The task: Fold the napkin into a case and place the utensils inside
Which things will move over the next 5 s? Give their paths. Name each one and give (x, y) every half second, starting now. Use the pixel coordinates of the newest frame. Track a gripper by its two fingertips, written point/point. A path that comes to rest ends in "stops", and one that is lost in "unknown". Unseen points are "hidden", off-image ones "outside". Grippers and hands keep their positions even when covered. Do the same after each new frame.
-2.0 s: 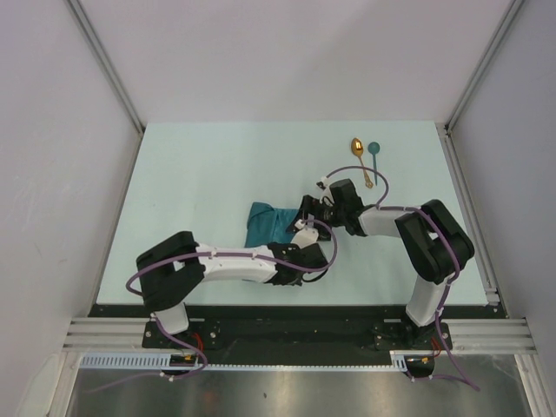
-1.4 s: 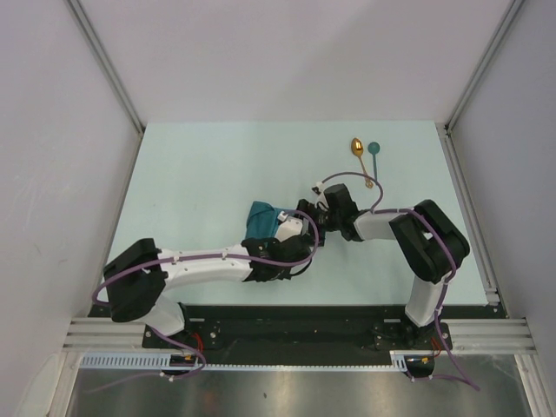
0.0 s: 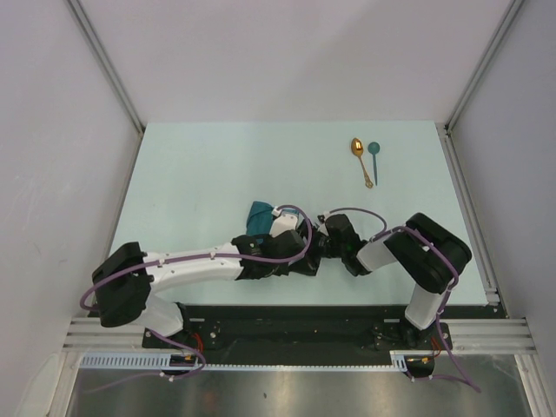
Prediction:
robot's left gripper: (280, 261)/(280, 261) (279, 262)/(279, 262) (279, 264)/(279, 264) (279, 265)/(279, 265) (279, 270)/(284, 271) (272, 231)/(273, 231) (265, 232)/(265, 232) (273, 228)/(273, 228) (260, 225)/(260, 225) (261, 230)/(261, 230) (258, 227)/(258, 227)
robot's right gripper: (275, 250)/(287, 267) (273, 243)/(282, 261) (277, 233)/(287, 248) (282, 225)/(289, 234) (290, 225)/(290, 225) (290, 224)/(290, 224) (288, 225)/(288, 225) (288, 228)/(288, 228) (289, 220)/(289, 220) (276, 213)/(276, 213) (276, 216)/(276, 216)

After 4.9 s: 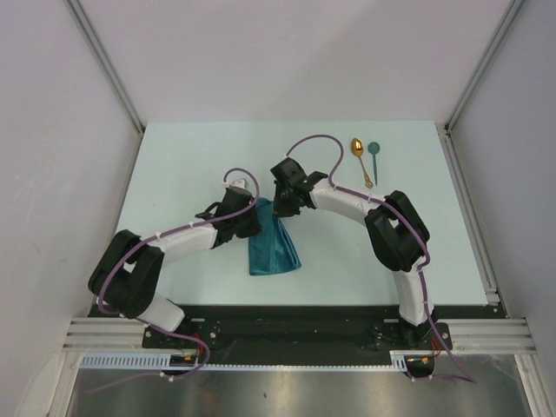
robot's left gripper: (261, 228)/(261, 228) (257, 230)/(259, 229) (271, 238)/(289, 239) (253, 224)/(263, 222) (252, 208)/(252, 208) (255, 213)/(255, 213) (258, 210)/(258, 210) (254, 207)/(254, 207) (240, 210)/(240, 210) (245, 211)/(245, 211) (247, 211)/(247, 211)
robot's right gripper: (276, 216)/(276, 216) (274, 214)/(274, 214) (272, 219)/(272, 219) (272, 218)/(272, 218) (280, 214)/(280, 214) (273, 212)/(273, 212) (263, 213)/(263, 213) (265, 211)/(265, 211) (267, 212)/(267, 212) (261, 215)/(261, 215) (265, 208)/(265, 208)

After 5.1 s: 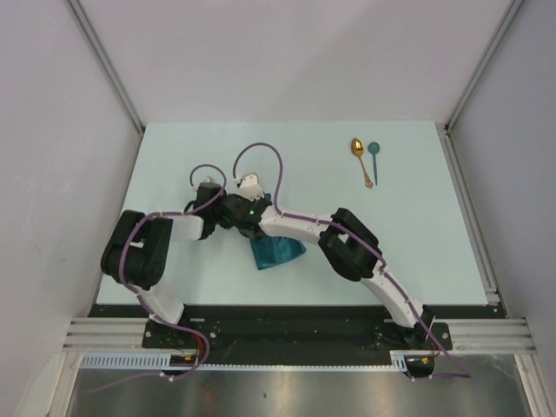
teal cloth napkin: (273, 235) (273, 237) (266, 236) (260, 236) (254, 235) stops
robot's left gripper: (246, 214)/(246, 214) (224, 210)/(224, 210) (203, 212)/(203, 212) (192, 217)/(192, 217) (198, 220)/(199, 219) (226, 225)/(232, 219) (231, 217)/(235, 213) (228, 213)/(233, 209) (225, 206)/(234, 199) (226, 209)/(235, 202) (224, 214)/(233, 208)
robot's right gripper: (269, 213)/(269, 213) (264, 215)/(264, 215) (257, 217)/(257, 217) (245, 222)/(248, 220) (218, 218)/(232, 214) (264, 217)/(278, 217) (261, 239)/(267, 238) (267, 260)/(270, 259) (253, 234)/(259, 233) (261, 255)/(265, 254) (262, 254)/(265, 254)

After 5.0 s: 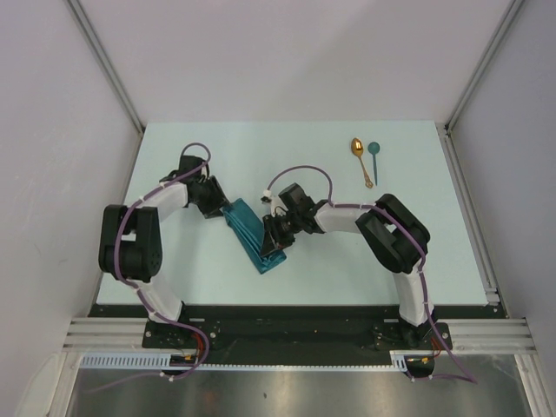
robot's left gripper: (224, 214)/(233, 208) (233, 209)/(233, 209) (239, 205)/(239, 205) (239, 200)/(239, 200) (239, 200)/(239, 200) (240, 201)/(240, 201) (240, 200)/(240, 200) (221, 198)/(222, 197) (229, 217)/(235, 216) (228, 216)/(232, 215) (231, 212)/(231, 212)
robot's right gripper: (262, 254)/(265, 254) (260, 249)/(265, 247) (239, 213)/(250, 206) (238, 213)/(245, 208) (238, 212)/(244, 208) (238, 211)/(242, 208) (240, 208)/(240, 208) (244, 211)/(244, 211) stops

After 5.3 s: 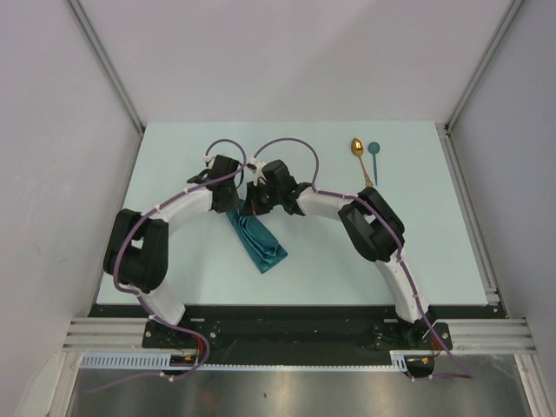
robot's left gripper: (233, 207)/(233, 207) (232, 212)/(233, 212) (231, 214)/(231, 214) (232, 212)/(232, 212) (225, 221)/(225, 221) stops
robot's right gripper: (241, 215)/(241, 215) (241, 218)/(241, 218) (240, 218)/(240, 218) (235, 218)/(235, 218) (232, 220)/(234, 220) (232, 222)/(239, 222) (230, 218)/(238, 219) (229, 218)/(236, 218) (230, 214)/(238, 213) (222, 213)/(228, 211) (225, 215)/(229, 215)

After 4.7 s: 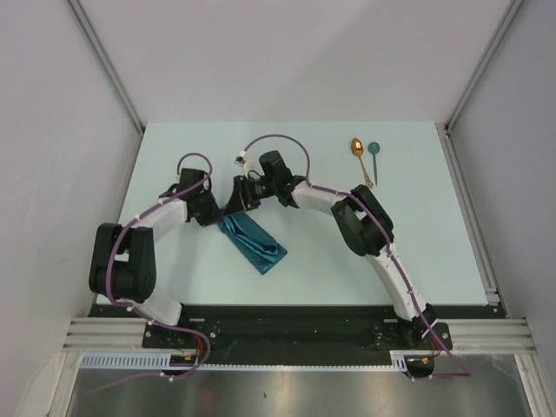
robot's left gripper: (222, 219)/(222, 219) (222, 218)/(222, 218) (222, 218)/(222, 218) (221, 215)/(221, 215) (224, 216)/(224, 216) (220, 218)/(220, 218) (218, 221)/(218, 221) (214, 222)/(214, 222) (205, 225)/(212, 220) (202, 226)/(209, 222) (203, 229)/(209, 225)
robot's right gripper: (224, 214)/(230, 213) (228, 210)/(232, 211) (228, 216)/(231, 217) (224, 223)/(226, 223) (224, 217)/(224, 217) (221, 222)/(221, 222) (216, 222)/(216, 222) (214, 227)/(214, 227) stops

